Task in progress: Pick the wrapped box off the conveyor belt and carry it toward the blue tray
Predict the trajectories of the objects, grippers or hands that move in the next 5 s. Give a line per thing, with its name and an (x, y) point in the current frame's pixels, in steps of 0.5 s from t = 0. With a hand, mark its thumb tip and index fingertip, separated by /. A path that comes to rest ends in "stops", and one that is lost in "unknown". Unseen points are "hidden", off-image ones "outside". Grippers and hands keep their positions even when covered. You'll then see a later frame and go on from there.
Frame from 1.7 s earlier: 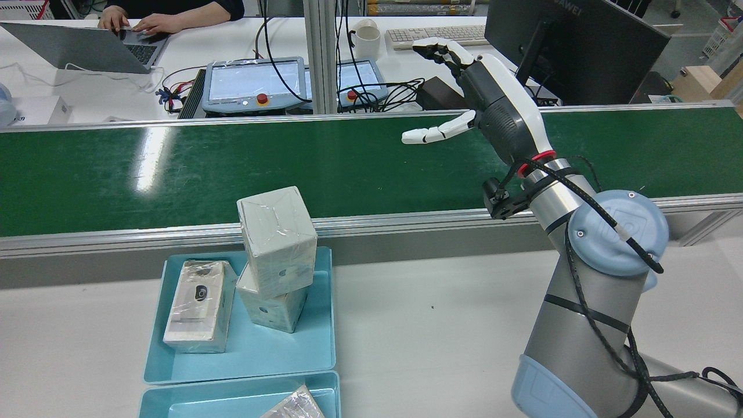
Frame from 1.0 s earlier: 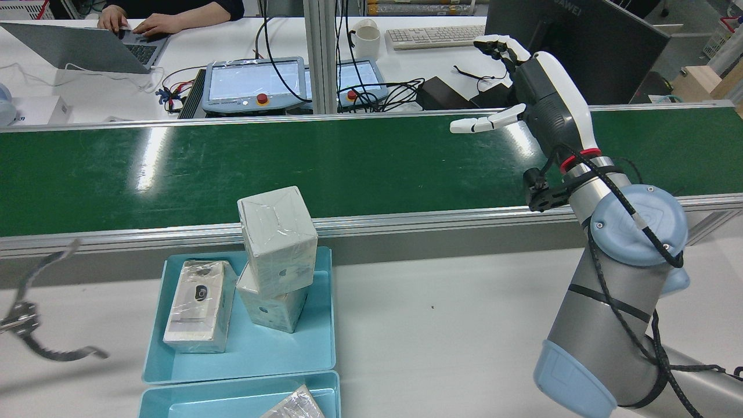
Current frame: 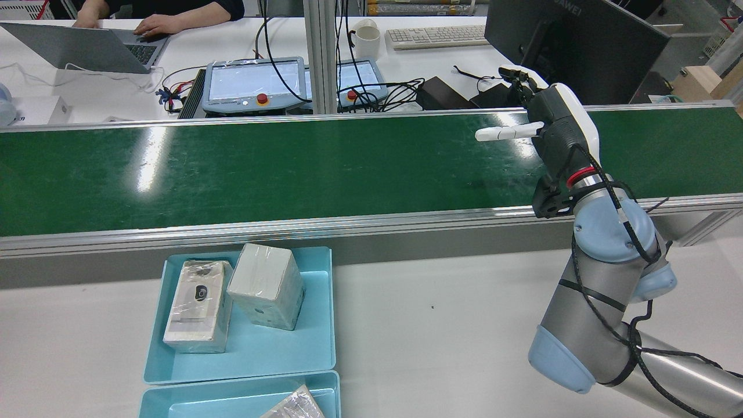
wrapped white box: hidden hidden (5, 147) (23, 142) (41, 140) (57, 138) (92, 137) (127, 135) (161, 134) (193, 132) (211, 132)
white and black robot hand: (477, 136)/(500, 70) (454, 136)/(467, 74) (431, 137)/(435, 78) (422, 123)/(420, 53) (417, 120)/(416, 53) (415, 122)/(414, 58) (418, 122)/(418, 53) (418, 123)/(418, 56) (418, 125)/(418, 61) stops
human hand on the left: (98, 29)/(87, 36) (94, 28)/(82, 35) (91, 28)/(77, 35) (89, 28)/(75, 35) (90, 28)/(78, 35) (93, 28)/(82, 35) (94, 28)/(85, 35) (94, 28)/(85, 35) (90, 28)/(78, 34) (85, 28)/(69, 34) (86, 28)/(70, 34)

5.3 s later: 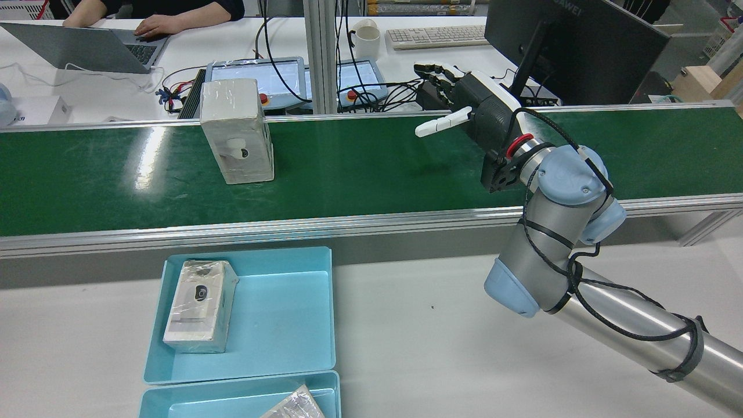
wrapped white box: (238, 131) (257, 130) (291, 129) (324, 128) (349, 127) (376, 126) (391, 124) (404, 123) (413, 122) (395, 110) (345, 158)
white and black robot hand: (417, 132)/(414, 66) (413, 132)/(412, 69) (412, 138)/(409, 75) (410, 144)/(407, 81) (409, 148)/(404, 82) (406, 148)/(401, 82) (407, 139)/(403, 82) (409, 129)/(406, 82) (410, 122)/(407, 81) (390, 107)/(392, 53) (339, 160)/(340, 98)

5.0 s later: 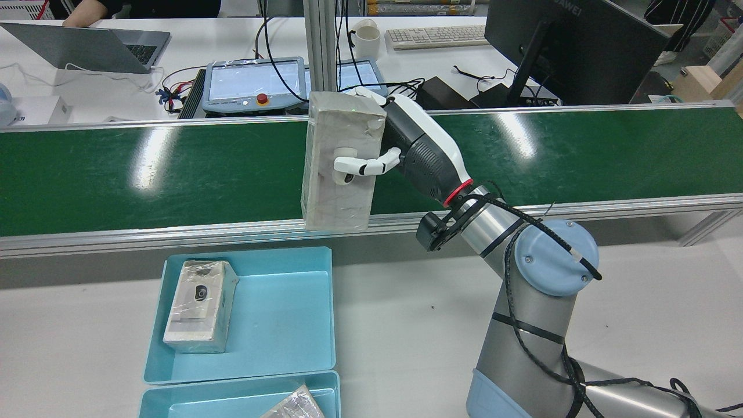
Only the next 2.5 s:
wrapped white box: (342, 161) (316, 189) (285, 227) (284, 289) (272, 311) (268, 318)
white and black robot hand: (336, 164)/(337, 101) (308, 194)/(310, 128) (287, 248)/(276, 167) (292, 265)/(266, 142) (298, 253)/(272, 130) (376, 163)/(371, 62)

